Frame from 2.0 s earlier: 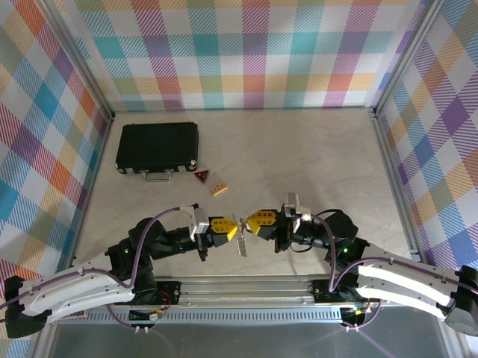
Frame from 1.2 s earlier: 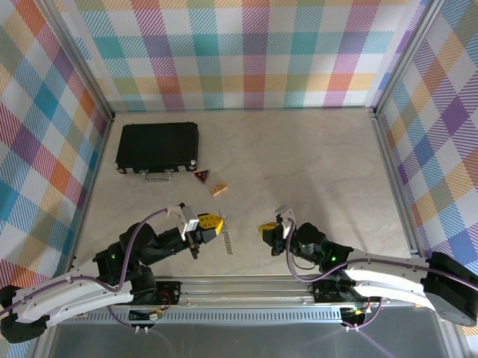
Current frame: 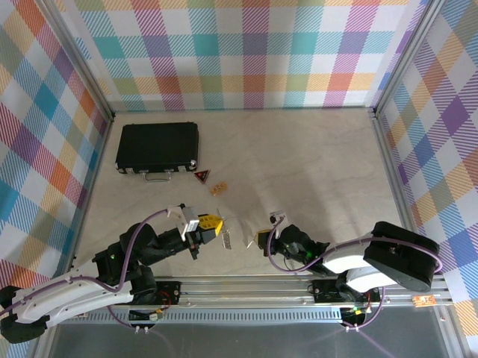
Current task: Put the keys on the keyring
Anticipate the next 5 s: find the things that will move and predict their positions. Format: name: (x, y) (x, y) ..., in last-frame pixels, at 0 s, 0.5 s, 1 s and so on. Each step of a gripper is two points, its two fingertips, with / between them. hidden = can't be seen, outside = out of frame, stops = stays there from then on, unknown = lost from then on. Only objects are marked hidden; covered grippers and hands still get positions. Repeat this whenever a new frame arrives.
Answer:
large metal keyring with clips: (224, 230) (222, 230) (224, 233) (221, 235) (216, 239) (213, 239) (216, 239) (217, 239) (221, 240) (225, 240) (229, 240)
key with black tag: (255, 241) (258, 242) (258, 242) (258, 242) (258, 242) (258, 242) (257, 243) (257, 243) (254, 240) (250, 236) (247, 234)
robot's left gripper: (222, 220)/(222, 221) (220, 220)/(221, 221) (221, 224)/(221, 224) (220, 228)/(220, 228) (208, 230)/(209, 230) (209, 229)/(209, 230) (210, 230)/(210, 230) (210, 230)/(210, 230) (210, 230)/(210, 230) (218, 231)/(218, 232) (228, 231)/(229, 232)
robot's right gripper: (257, 234)/(257, 234) (259, 224)/(272, 221) (261, 222)/(276, 215) (259, 236)/(271, 224) (259, 243)/(267, 231) (262, 244)/(267, 234) (261, 244)/(264, 238) (262, 240)/(263, 240) (259, 232)/(259, 232) (248, 225)/(248, 225) (247, 231)/(247, 231)

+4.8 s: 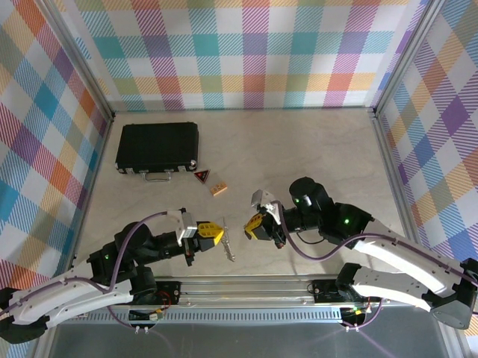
large metal keyring with clips: (228, 240) (232, 240) (237, 240) (239, 241) (241, 242) (240, 242) stops
robot's left gripper: (223, 230)/(224, 230) (233, 231)/(233, 232) stops

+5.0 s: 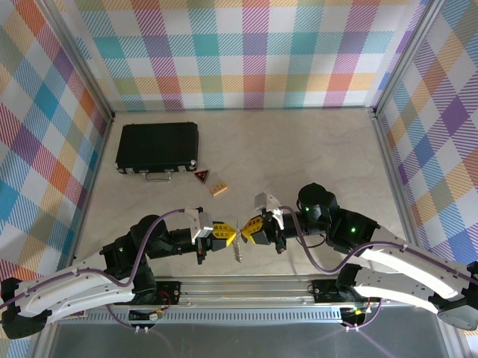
large metal keyring with clips: (237, 242) (237, 242) (237, 242) (237, 242) (237, 242) (237, 242) (235, 239) (232, 234) (226, 227) (225, 232) (218, 236)
key with black tag: (243, 236) (244, 239) (244, 237) (244, 237) (243, 238) (243, 237) (245, 236) (248, 235) (253, 234) (255, 244) (252, 242)
robot's left gripper: (236, 233)/(236, 233) (235, 232)/(235, 233) (235, 233)/(235, 233) (235, 233)/(236, 234) (235, 233)/(236, 234) (235, 233)/(236, 234) (235, 233)/(235, 234) (235, 232)/(235, 233) (223, 219)/(223, 220) (217, 220)/(218, 220) (216, 221)/(217, 222)
robot's right gripper: (243, 233)/(243, 233) (244, 233)/(244, 233) (245, 231)/(245, 231) (244, 232)/(244, 232) (244, 234)/(244, 234) (244, 234)/(244, 234) (243, 234)/(243, 234) (242, 235)/(242, 235) (254, 229)/(254, 229) (257, 239)/(257, 239) (254, 238)/(255, 237)

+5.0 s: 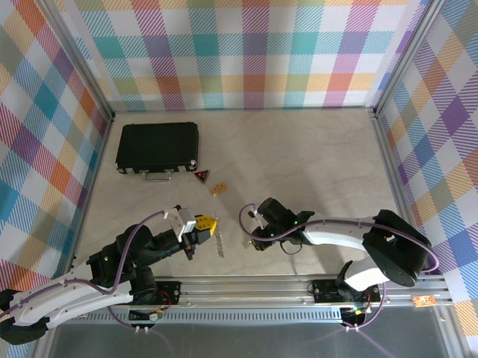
robot's right gripper: (255, 238)/(255, 237) (250, 232)/(258, 227) (245, 230)/(253, 225) (244, 235)/(249, 230) (248, 233)/(249, 232) (251, 231)/(251, 231) (251, 230)/(251, 230) (248, 227)/(249, 227) (245, 219)/(256, 215) (252, 218)/(260, 215) (251, 225)/(256, 223)

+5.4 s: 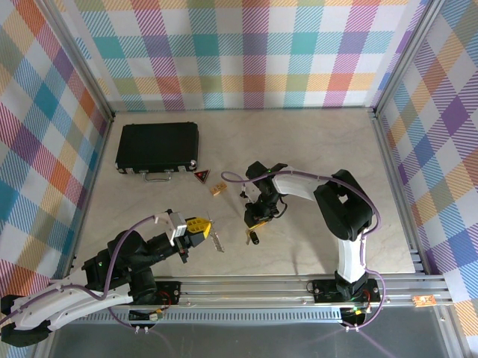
large metal keyring with clips: (215, 233) (214, 234) (214, 234) (216, 234) (217, 235) (222, 237) (226, 239) stops
key with black tag: (252, 236) (252, 236) (252, 236) (248, 233) (244, 229) (242, 229) (240, 230) (237, 233) (235, 232) stops
robot's left gripper: (210, 223)/(211, 223) (210, 223)/(211, 223) (210, 223)/(211, 224) (211, 223)/(211, 224) (213, 224)/(213, 225) (220, 230)/(221, 231) (227, 231)/(227, 232) stops
robot's right gripper: (250, 227)/(255, 226) (251, 229)/(254, 228) (252, 229)/(252, 229) (253, 228)/(253, 228) (245, 221)/(245, 221) (243, 219)/(243, 219) (242, 223)/(242, 223) (238, 229)/(238, 229) (236, 227)/(236, 227) stops

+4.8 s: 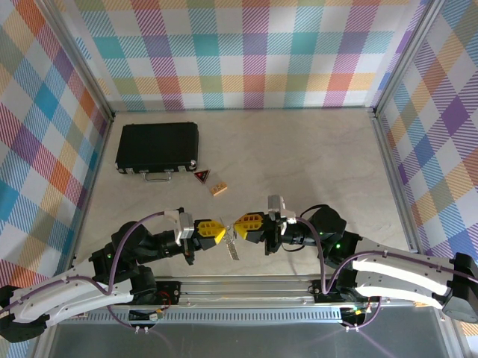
robot's right gripper: (235, 225)/(235, 225) (234, 226)/(234, 226) (235, 226)/(235, 226) (233, 226)/(233, 226) (234, 225)/(234, 225) (232, 226)/(232, 226) (231, 228)/(231, 228) (230, 229)/(230, 229) (230, 235)/(230, 235) (232, 237)/(232, 236) (240, 245)/(240, 239)

